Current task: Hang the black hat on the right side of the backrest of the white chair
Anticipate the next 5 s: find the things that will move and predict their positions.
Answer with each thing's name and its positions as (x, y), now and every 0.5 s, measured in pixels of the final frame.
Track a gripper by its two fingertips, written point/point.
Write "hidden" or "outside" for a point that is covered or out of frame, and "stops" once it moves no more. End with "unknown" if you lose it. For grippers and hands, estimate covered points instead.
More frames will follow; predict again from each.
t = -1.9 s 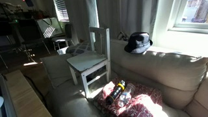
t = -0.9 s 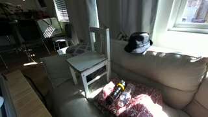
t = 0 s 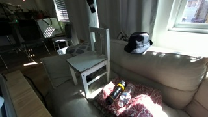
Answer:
black hat: (138, 43) (138, 43) (138, 43) (138, 43) (138, 43) (138, 43) (138, 43) (138, 43) (139, 44) (142, 40) (141, 26)
gripper: (94, 12)/(94, 13) (95, 13)/(94, 13) (113, 23)/(112, 20) (125, 29)/(123, 24) (125, 27)/(123, 23) (129, 35)/(128, 30) (135, 38)/(132, 33) (138, 41)/(136, 36) (140, 40)/(139, 38) (143, 36)/(143, 36) (146, 21)/(146, 21)

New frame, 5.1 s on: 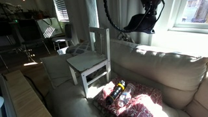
black hat: (141, 24) (139, 22) (137, 20) (133, 19) (124, 18) (115, 16) (107, 17) (105, 23) (104, 27) (104, 29) (103, 33)
gripper: (145, 20)/(145, 19) (141, 15)/(140, 14) (140, 15)/(140, 14) (140, 15)/(140, 14) (137, 10)/(137, 9) (126, 6)/(126, 5) (113, 13)/(113, 12) (110, 20)/(109, 19) (111, 22)/(110, 21) (109, 24)/(109, 23) (110, 32)/(109, 30)

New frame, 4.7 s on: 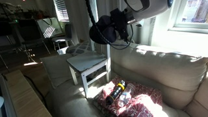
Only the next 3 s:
black hat: (103, 30) (103, 34) (103, 38) (102, 42) stops
gripper: (109, 27)/(109, 26) (111, 34)/(109, 31) (113, 38)/(108, 29) (116, 39)/(109, 29) (122, 30)/(113, 20) (131, 13)/(118, 5) (137, 4)/outside

